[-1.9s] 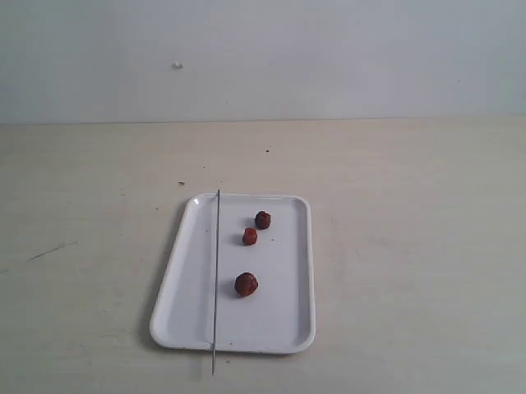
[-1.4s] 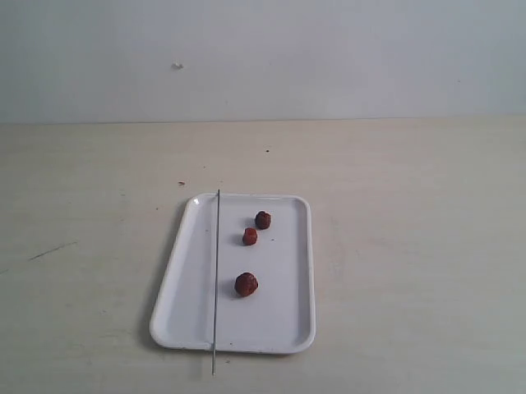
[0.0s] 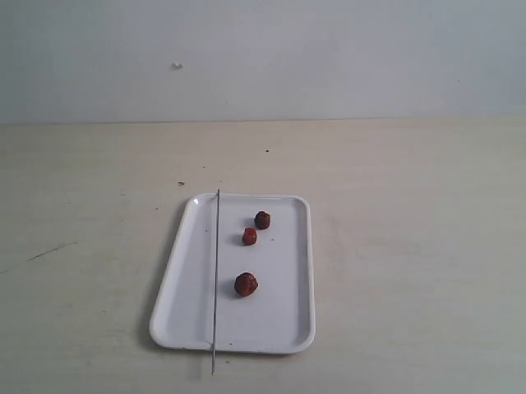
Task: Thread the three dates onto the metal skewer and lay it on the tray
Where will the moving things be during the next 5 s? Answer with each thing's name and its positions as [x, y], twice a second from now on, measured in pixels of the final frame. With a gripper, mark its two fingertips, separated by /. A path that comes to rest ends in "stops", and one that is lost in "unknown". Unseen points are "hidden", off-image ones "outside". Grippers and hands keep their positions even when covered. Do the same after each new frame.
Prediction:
robot's left gripper: outside outside [128, 226]/[129, 226] [130, 212]/[131, 212] [155, 160]/[160, 158] [187, 246]/[203, 244] [203, 278]/[220, 277] [196, 276]/[228, 274] [194, 275]/[228, 274] [185, 277]/[220, 277] [194, 281]/[228, 283]

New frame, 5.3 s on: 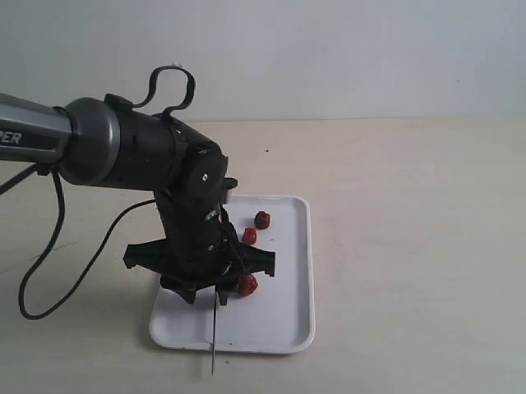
thin metal skewer: [215, 282] [215, 282] [215, 280] [207, 266] [175, 229] [127, 226] [100, 216] [95, 221] [91, 227] [95, 227] [104, 223]
robot's left gripper: [196, 296]/[230, 298] [202, 300]/[236, 302] [215, 301]/[224, 301] [214, 283]/[217, 283] [179, 237]/[181, 238] [120, 251]/[122, 253] [84, 239]/[86, 241] [95, 240]/[96, 241] [67, 252]/[67, 254] [72, 247]/[72, 249] [69, 247]/[69, 249]

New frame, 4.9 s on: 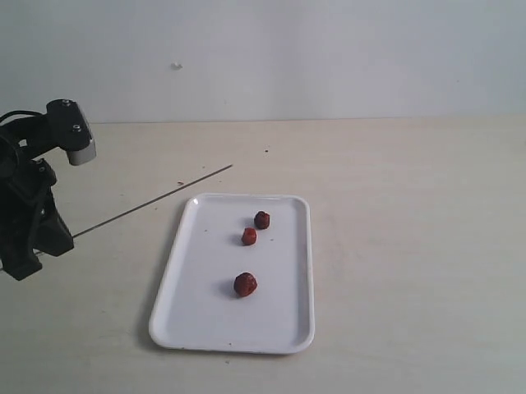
thin metal skewer: [104, 223] [104, 222] [103, 222] [104, 225] [96, 222] [74, 247] [75, 246] [75, 246] [75, 246] stops
large dark red date: [246, 284] [246, 284] [246, 284] [246, 284] [246, 284] [246, 284] [246, 284] [246, 284] [249, 284] [256, 270] [280, 246]
robot's left gripper: [69, 247]/[69, 249] [69, 246]/[69, 248] [68, 245]/[69, 247] [67, 248]/[67, 250] [61, 246]/[62, 248] [36, 265]/[37, 267] stops
robot's right gripper: outside outside [489, 174]/[490, 174] [335, 198]/[350, 191] [267, 259]/[290, 245] [239, 279]/[263, 258] [243, 285]/[273, 264] [231, 292]/[265, 271] [229, 296]/[260, 276] [247, 283]/[262, 272] [281, 268]/[295, 253]

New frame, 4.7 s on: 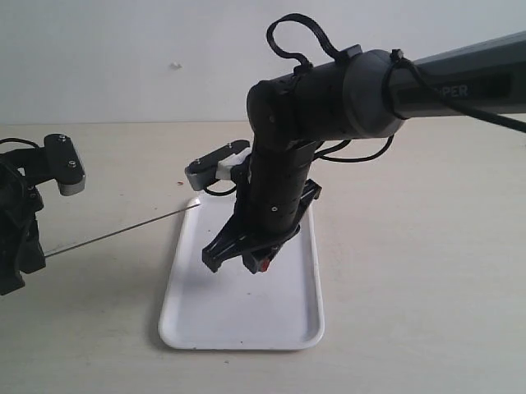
thin metal skewer: [77, 245] [77, 253] [91, 227] [101, 213] [104, 243] [108, 259] [110, 260] [112, 257] [118, 251] [127, 256] [132, 264]
large dark red date: [260, 262] [293, 235] [300, 234] [302, 234] [246, 229] [202, 207] [215, 195] [249, 193] [271, 193] [278, 194] [280, 191]
robot's left gripper: [39, 265]/[39, 267] [39, 265]/[38, 267] [79, 216]/[78, 218] [83, 217]/[83, 219] [78, 256]/[78, 257] [76, 284]/[76, 286] [69, 283]/[69, 285] [68, 286]/[68, 288] [102, 272]/[103, 273] [114, 284]/[115, 286] [115, 287]/[116, 289]
robot's right gripper: [248, 270]/[262, 260] [283, 246]/[294, 230] [293, 241]/[300, 222] [291, 245]/[302, 227] [250, 253]/[275, 248] [169, 195]/[194, 203] [175, 186]/[199, 193] [254, 187]/[276, 196] [261, 190]/[283, 201] [274, 185]/[294, 196] [271, 182]/[289, 194]

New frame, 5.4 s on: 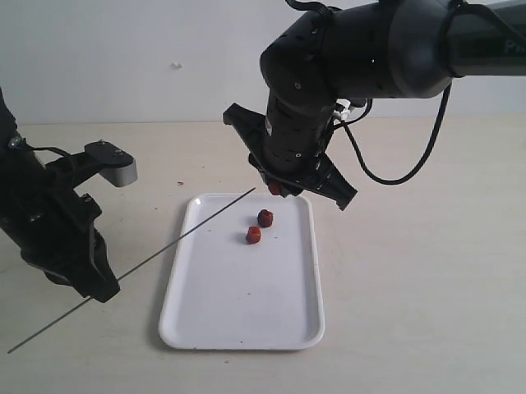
thin metal skewer: [131, 271] [139, 273] [144, 269] [149, 268] [150, 268] [149, 275] stops
robot's left gripper: [113, 294]/[114, 296] [121, 298]/[122, 300] [125, 294]/[126, 295] [132, 292]/[133, 294] [131, 296]/[132, 298] [133, 291]/[134, 292] [133, 306]/[134, 307] stops
robot's right gripper: [270, 180]/[287, 193] [275, 175]/[292, 188] [275, 174]/[292, 187] [274, 173]/[291, 187] [273, 172]/[289, 186] [273, 172]/[289, 186] [273, 172]/[290, 186] [275, 191]/[291, 205] [268, 189]/[284, 203] [269, 183]/[285, 196] [273, 180]/[289, 193]

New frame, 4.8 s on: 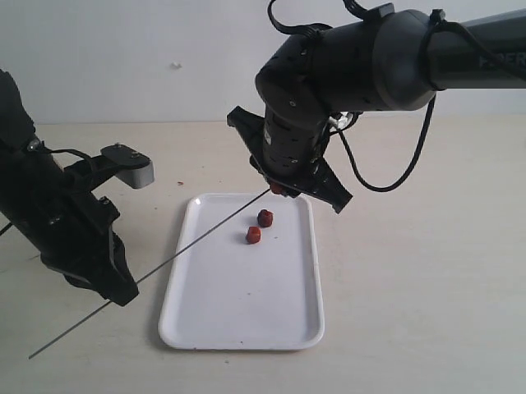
thin metal skewer: [150, 273] [151, 277] [151, 277] [153, 277] [156, 276] [159, 274] [162, 272] [170, 268] [180, 263] [192, 255] [218, 238]
large dark red date: [278, 185] [278, 186] [275, 190] [274, 192] [274, 192] [273, 192] [272, 191] [272, 189] [272, 187] [272, 195] [273, 195]
robot's left gripper: [132, 299]/[133, 301] [134, 303]/[135, 304] [134, 302]/[135, 304] [134, 302]/[135, 304] [138, 302]/[139, 303] [140, 301]/[141, 302] [142, 301]/[143, 302] [154, 303]/[155, 304] [161, 292]/[162, 293] [172, 284]/[173, 285] [194, 272]/[195, 273]
robot's right gripper: [272, 179]/[288, 192] [273, 180]/[289, 193] [270, 184]/[286, 198] [268, 186]/[284, 199] [268, 186]/[284, 199] [267, 185]/[284, 199] [266, 184]/[282, 198] [265, 183]/[281, 196] [266, 181]/[282, 194] [265, 189]/[282, 201] [264, 190]/[281, 203]

